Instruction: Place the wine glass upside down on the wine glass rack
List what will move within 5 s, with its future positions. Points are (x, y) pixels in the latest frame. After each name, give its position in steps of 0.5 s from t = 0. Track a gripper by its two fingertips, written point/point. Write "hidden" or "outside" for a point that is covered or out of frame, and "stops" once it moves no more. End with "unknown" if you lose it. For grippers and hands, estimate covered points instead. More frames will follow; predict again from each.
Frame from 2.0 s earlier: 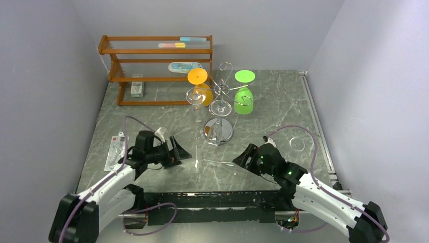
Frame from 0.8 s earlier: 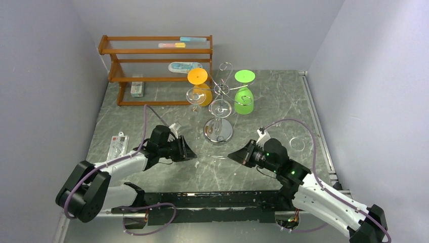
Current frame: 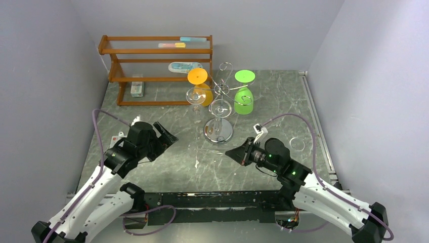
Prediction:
clear slender flute glass: (213, 152) (203, 148) (195, 151) (183, 152) (176, 152) (172, 149) (162, 133) (167, 123) (168, 121) (167, 122) (166, 109)
robot's left gripper: (163, 150)/(177, 139) (162, 149)/(170, 133) (163, 148)/(170, 130) (162, 150)/(167, 134) (163, 142)/(164, 138) (162, 131)/(162, 130) (164, 115)/(164, 115) (171, 112)/(172, 113) (172, 109)/(172, 110) (169, 107)/(172, 112) (148, 104)/(165, 116)
robot's right gripper: (227, 152)/(227, 152) (218, 152)/(218, 152) (205, 157)/(206, 157) (188, 160)/(188, 160) (178, 161)/(178, 161) (175, 169)/(187, 157) (184, 171)/(197, 154) (173, 112)/(187, 106) (167, 100)/(176, 101) (164, 105)/(164, 105) (157, 93)/(157, 93)

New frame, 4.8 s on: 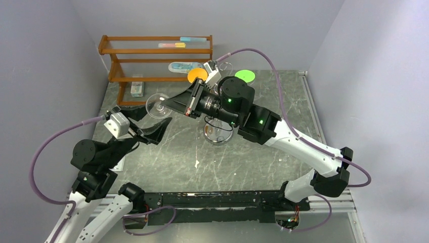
clear slender flute glass: (166, 123) (165, 96) (186, 65) (201, 62) (212, 67) (217, 73) (224, 75) (228, 73) (223, 76) stops
robot's left gripper: (156, 102)/(171, 116) (139, 109)/(158, 118) (135, 110)/(154, 116) (138, 109)/(157, 114) (138, 111)/(156, 113) (136, 112)/(154, 113) (135, 114)/(153, 114) (134, 114)/(154, 114) (135, 114)/(155, 115) stops
robot's right gripper: (163, 102)/(163, 102) (158, 77)/(158, 77) (182, 46)/(182, 46) (197, 43)/(198, 44) (210, 49)/(210, 49) (213, 56)/(214, 56) (223, 58)/(224, 58) (229, 56)/(229, 57) (224, 60)/(225, 60) (221, 61)/(225, 64) (218, 60)/(228, 69)

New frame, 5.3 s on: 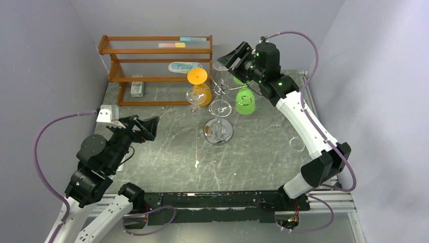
clear wide wine glass: (293, 146) (293, 146) (293, 146) (293, 146) hidden hidden (290, 119) (301, 88) (277, 75) (249, 77) (249, 80)
robot's left gripper: (138, 115)/(158, 116) (138, 115)/(157, 116) (138, 115)/(158, 116) (140, 113)/(160, 114) (143, 113)/(162, 114) (143, 113)/(162, 113) (146, 95)/(165, 99) (176, 81)/(186, 86) (198, 77)/(200, 78) (224, 74)/(224, 80) (230, 70)/(232, 73)
robot's right gripper: (219, 60)/(229, 70) (227, 60)/(237, 69) (265, 69)/(281, 78) (287, 105)/(303, 114) (283, 127)/(296, 137) (285, 138)/(286, 139) (290, 118)/(290, 118) (311, 91)/(311, 92) (289, 85)/(289, 85) (266, 85)/(266, 85) (268, 88)/(268, 88)

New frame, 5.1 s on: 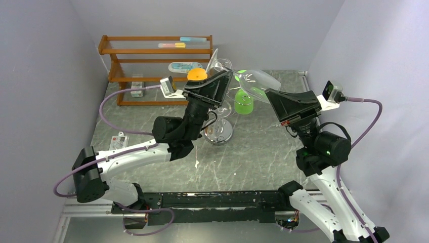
clear wide wine glass: (249, 80) (252, 81) (253, 81) (241, 82) (239, 93) (241, 112) (244, 122) (244, 125) (246, 126) (251, 123) (245, 128)
robot's left gripper: (229, 69)/(231, 72) (225, 60)/(226, 61) (227, 59)/(227, 59) (220, 58)/(220, 58) (233, 68)/(233, 69) (242, 89)/(242, 90) (248, 103)/(248, 103) (251, 106)/(252, 107) (247, 101)/(251, 112) (210, 93)/(223, 110) (176, 96)/(197, 106)
robot's right gripper: (268, 88)/(268, 88) (269, 89)/(269, 89) (268, 91)/(268, 90) (269, 93)/(267, 88) (268, 97)/(273, 89) (248, 110)/(252, 95) (242, 114)/(243, 105) (241, 115)/(241, 114) (243, 113)/(243, 112) (250, 111)/(250, 111) (242, 118)/(242, 118)

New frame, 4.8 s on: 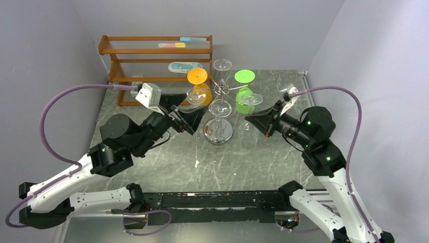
clear wide wine glass: (250, 127) (243, 127) (244, 122) (245, 117) (242, 117) (241, 118) (240, 117) (242, 115) (242, 115) (238, 118) (238, 119)
robot's left gripper: (186, 94)/(206, 106) (170, 96)/(191, 105) (170, 98)/(192, 107) (168, 98)/(190, 107) (165, 99)/(187, 107) (166, 100)/(188, 108) (169, 100)/(191, 108) stops
robot's right gripper: (247, 115)/(247, 115) (241, 116)/(241, 115) (251, 110)/(252, 109) (246, 105)/(246, 105) (241, 106)/(241, 106) (238, 108)/(239, 108) (240, 108)/(241, 108) (242, 105)/(242, 105) (246, 102)/(247, 102) (239, 108)/(239, 107) (241, 109)/(241, 108)

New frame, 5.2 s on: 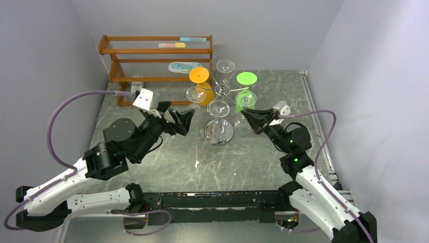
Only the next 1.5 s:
robot's left gripper: (171, 101)/(193, 109) (170, 102)/(192, 109) (162, 103)/(185, 109) (130, 115)/(154, 116)
robot's right gripper: (244, 108)/(244, 108) (242, 109)/(245, 107) (246, 111)/(258, 105) (277, 112)/(297, 118)

